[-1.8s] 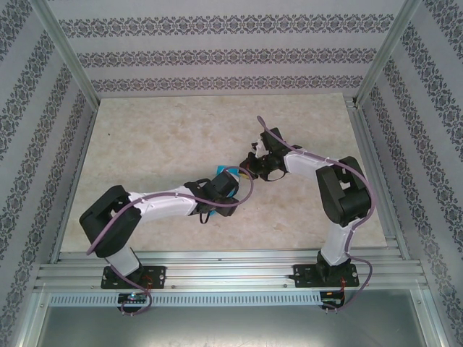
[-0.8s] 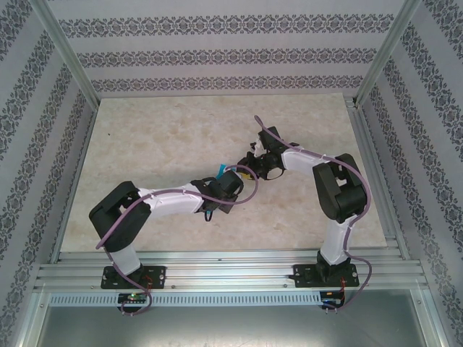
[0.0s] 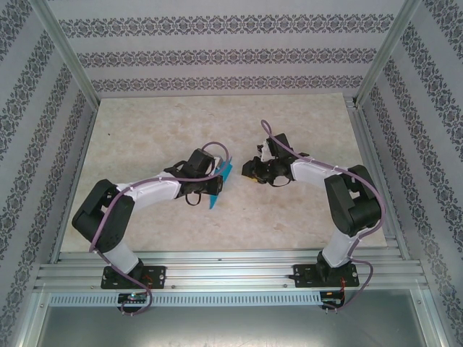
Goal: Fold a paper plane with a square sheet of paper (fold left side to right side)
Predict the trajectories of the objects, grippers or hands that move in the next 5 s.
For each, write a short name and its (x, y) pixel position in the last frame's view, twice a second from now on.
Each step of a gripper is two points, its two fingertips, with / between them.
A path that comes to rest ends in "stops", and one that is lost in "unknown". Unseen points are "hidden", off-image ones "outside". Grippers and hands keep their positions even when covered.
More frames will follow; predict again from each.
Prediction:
robot's left gripper: (220, 186)/(220, 186) (221, 188)/(221, 188) (220, 188)/(221, 188) (222, 185)/(222, 185) (218, 178)/(218, 177) (216, 178)/(217, 178) (216, 181)/(217, 181) (213, 180)/(218, 179) (214, 172)/(219, 170) (216, 170)/(219, 169) (210, 170)/(215, 168)
robot's right gripper: (241, 174)/(246, 177) (239, 176)/(244, 179) (237, 175)/(240, 176) (233, 170)/(234, 171) (226, 168)/(230, 170) (220, 168)/(226, 172) stops

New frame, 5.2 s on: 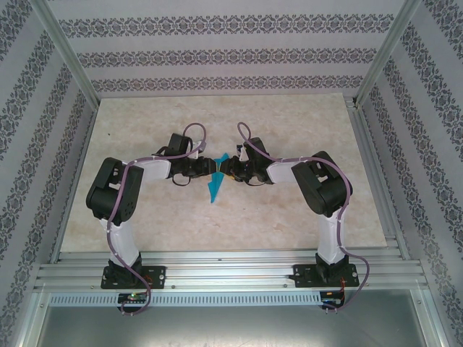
robot's left gripper: (211, 171)/(217, 170) (212, 168)/(216, 167) (213, 169)/(217, 168) (216, 169)/(216, 169) (216, 171)/(216, 171) (216, 172)/(216, 171) (216, 172)/(216, 172) (216, 171)/(216, 171) (215, 171)/(219, 169) (201, 173)/(207, 171) (213, 195)/(220, 194)
robot's right gripper: (219, 171)/(224, 174) (219, 171)/(224, 174) (219, 171)/(224, 174) (219, 171)/(224, 174) (223, 172)/(228, 175) (219, 180)/(223, 182) (216, 180)/(219, 181) stops

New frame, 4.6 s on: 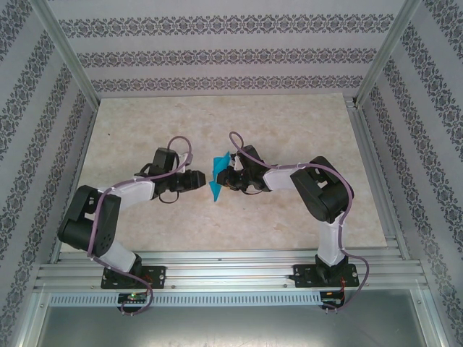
robot's left gripper: (200, 183)/(207, 181) (212, 195)/(220, 194) (214, 191)/(222, 190) (216, 191)/(219, 191) (218, 191)/(218, 191) (221, 191)/(222, 191) (224, 193)/(225, 193) (223, 191)/(223, 191) stops
robot's right gripper: (216, 182)/(219, 184) (216, 182)/(219, 183) (216, 181)/(219, 183) (216, 181)/(219, 183) (220, 175)/(225, 178) (226, 173)/(231, 177) (227, 176)/(232, 180) (227, 178)/(231, 181) (221, 176)/(224, 178) (219, 175)/(222, 176) (225, 173)/(228, 175)

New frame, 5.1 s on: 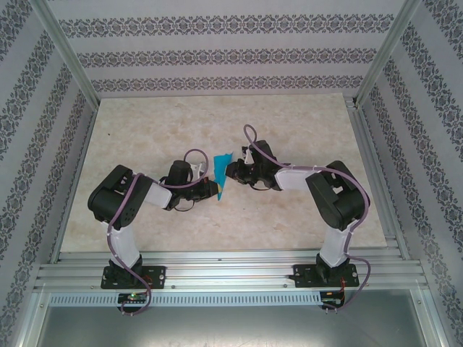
robot's left gripper: (220, 190)/(221, 190) (220, 190)/(220, 190) (220, 190)/(220, 190) (219, 190)/(220, 189) (203, 179)/(206, 177) (211, 168)/(215, 165) (214, 167)/(218, 164) (216, 168)/(216, 168) stops
robot's right gripper: (224, 174)/(227, 175) (221, 177)/(224, 178) (220, 177)/(222, 178) (219, 177)/(221, 179) (219, 178)/(221, 179) (218, 178)/(221, 179) (218, 178)/(220, 179) (218, 178)/(220, 179) (215, 177)/(217, 178) (214, 186)/(216, 187) (213, 186)/(215, 187)

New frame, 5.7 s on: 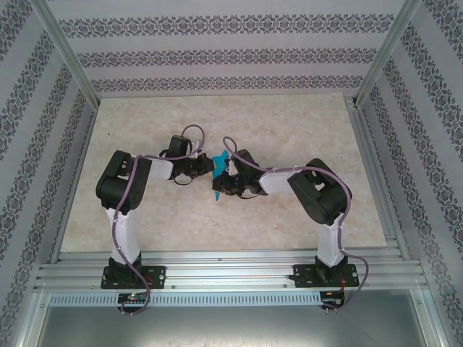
blue paper sheet: (218, 173) (216, 179) (214, 184) (215, 187) (216, 187) (217, 187) (218, 187) stops
robot's left gripper: (215, 168)/(215, 168) (214, 168)/(214, 168) (213, 167)/(213, 167) (205, 167)/(205, 167) (205, 164)/(206, 163) (218, 181)/(218, 181) stops
robot's right gripper: (212, 189)/(214, 190) (212, 191)/(215, 192) (208, 203)/(210, 203) (209, 206)/(211, 207) (211, 206)/(214, 206) (211, 206)/(214, 206) (212, 205)/(214, 206) (214, 207)/(217, 208) (212, 211)/(215, 212) (224, 207)/(227, 208) (225, 164)/(227, 165)

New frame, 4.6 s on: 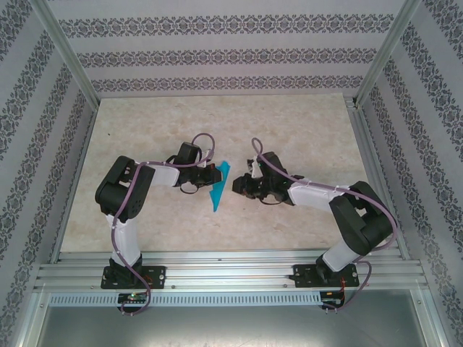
robot's left gripper: (221, 180)/(222, 180) (221, 180)/(221, 180) (221, 180)/(221, 180) (214, 185)/(216, 185) (221, 193)/(223, 193) (216, 201)/(218, 201) stops
robot's right gripper: (230, 191)/(233, 192) (222, 163)/(224, 164) (218, 170)/(220, 171) (221, 172)/(222, 173) (220, 172)/(222, 173) (221, 168)/(223, 169) (217, 189)/(218, 189) (215, 189)/(215, 189) (218, 179)/(218, 179) (224, 165)/(225, 165) (236, 150)/(238, 150)

